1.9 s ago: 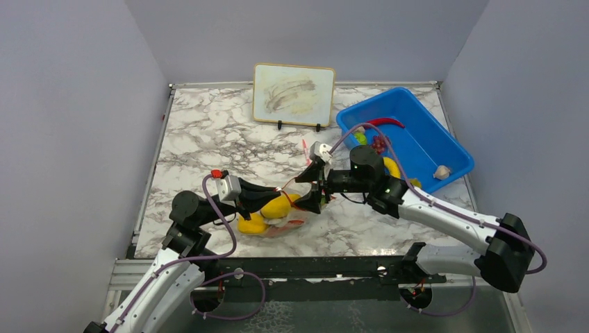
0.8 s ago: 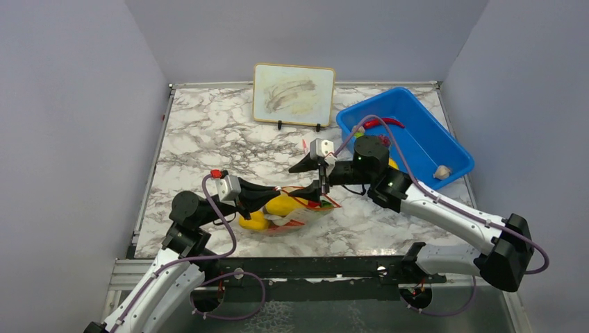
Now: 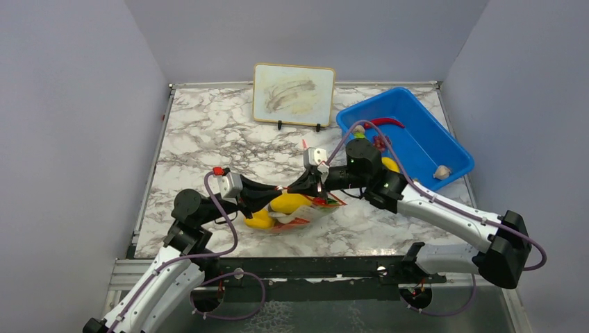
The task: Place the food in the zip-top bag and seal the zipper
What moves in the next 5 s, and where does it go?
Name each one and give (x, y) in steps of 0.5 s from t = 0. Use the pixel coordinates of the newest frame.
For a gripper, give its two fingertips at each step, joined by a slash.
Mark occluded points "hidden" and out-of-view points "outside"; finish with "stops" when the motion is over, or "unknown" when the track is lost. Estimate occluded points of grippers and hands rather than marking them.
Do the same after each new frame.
clear zip-top bag of food: (291, 209) (295, 210) (295, 210) (295, 211) (292, 212) (289, 213) (288, 213) (289, 213) (291, 214) (294, 214) (307, 211)
robot's left gripper: (281, 188)/(282, 190) (281, 186)/(282, 191) (282, 190)/(282, 190) (282, 191)/(282, 191) (281, 191)/(281, 191) (281, 193)/(281, 193) (281, 193)/(281, 193) (281, 193)/(281, 193) (286, 185)/(288, 192) (292, 189)/(293, 196) (291, 189)/(291, 189)
robot's right gripper: (288, 189)/(288, 188) (292, 192)/(292, 191) (289, 195)/(289, 186) (285, 194)/(285, 184) (284, 190)/(284, 188) (291, 192)/(291, 190) (296, 193)/(296, 191) (302, 194)/(302, 192) (305, 200)/(305, 198) (299, 200)/(299, 198) (303, 190)/(303, 188)

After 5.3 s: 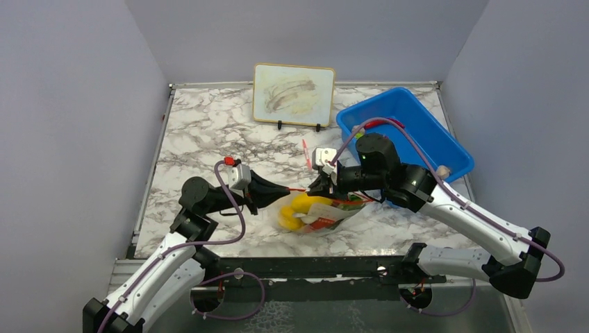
clear zip-top bag of food: (321, 209) (317, 207) (313, 204) (308, 200) (304, 198) (303, 197) (304, 196) (296, 183) (278, 185) (270, 206) (261, 199)
robot's left gripper: (289, 189)/(290, 189) (285, 183)/(285, 183) (280, 178)/(280, 178) (274, 172)/(274, 173) (269, 171)/(269, 171) (266, 169)/(267, 169) (267, 170)/(267, 170) (258, 144)/(258, 144) (251, 159)/(251, 159) (245, 169)/(246, 169) (238, 162)/(238, 162)
robot's right gripper: (308, 191)/(308, 189) (323, 189)/(323, 187) (327, 189)/(327, 187) (330, 188)/(330, 186) (338, 187)/(338, 185) (345, 187)/(345, 185) (350, 187)/(351, 185) (345, 154)/(346, 152) (328, 202)/(328, 200) (314, 197)/(315, 195) (308, 183)/(309, 182)

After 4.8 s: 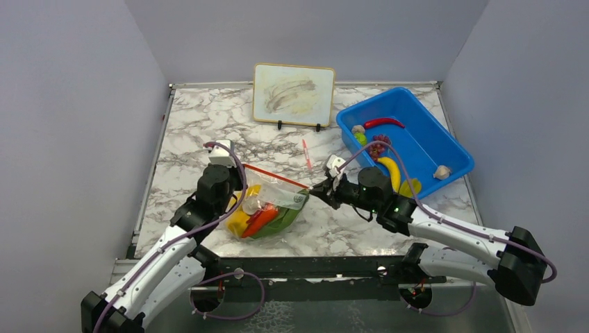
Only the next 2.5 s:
clear zip-top bag of food: (267, 203) (253, 191) (246, 185) stops
robot's left gripper: (241, 165)/(242, 165) (225, 156)/(225, 156) (204, 152)/(218, 146) (196, 143)/(223, 131) (236, 142)/(262, 145) (246, 142)/(269, 149)
robot's right gripper: (311, 188)/(312, 187) (297, 178)/(306, 165) (312, 183)/(329, 159) (332, 182)/(354, 165) (353, 162)/(382, 158) (367, 165)/(394, 160)

